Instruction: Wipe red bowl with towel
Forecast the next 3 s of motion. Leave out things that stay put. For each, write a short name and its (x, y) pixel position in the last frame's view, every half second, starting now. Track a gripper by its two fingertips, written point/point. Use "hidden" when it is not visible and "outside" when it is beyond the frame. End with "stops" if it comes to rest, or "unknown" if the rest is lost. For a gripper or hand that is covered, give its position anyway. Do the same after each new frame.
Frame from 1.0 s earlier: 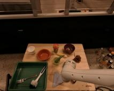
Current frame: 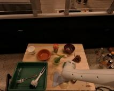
robot's right gripper: (65, 88)/(62, 74) (65, 88)/(62, 74) (64, 86)/(63, 76) (63, 87)/(61, 74) (62, 86)/(59, 74) (60, 81)/(59, 77) (60, 79)/(60, 78)

